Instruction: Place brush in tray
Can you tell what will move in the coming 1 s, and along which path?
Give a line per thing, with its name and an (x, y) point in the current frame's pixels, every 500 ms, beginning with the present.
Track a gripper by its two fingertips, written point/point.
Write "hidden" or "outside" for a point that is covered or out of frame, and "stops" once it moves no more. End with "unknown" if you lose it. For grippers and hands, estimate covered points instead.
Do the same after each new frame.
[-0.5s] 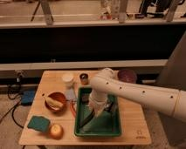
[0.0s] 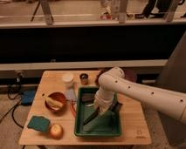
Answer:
robot's right gripper: (99, 114)/(95, 110) (106, 118)/(93, 104) (106, 116)/(95, 104)

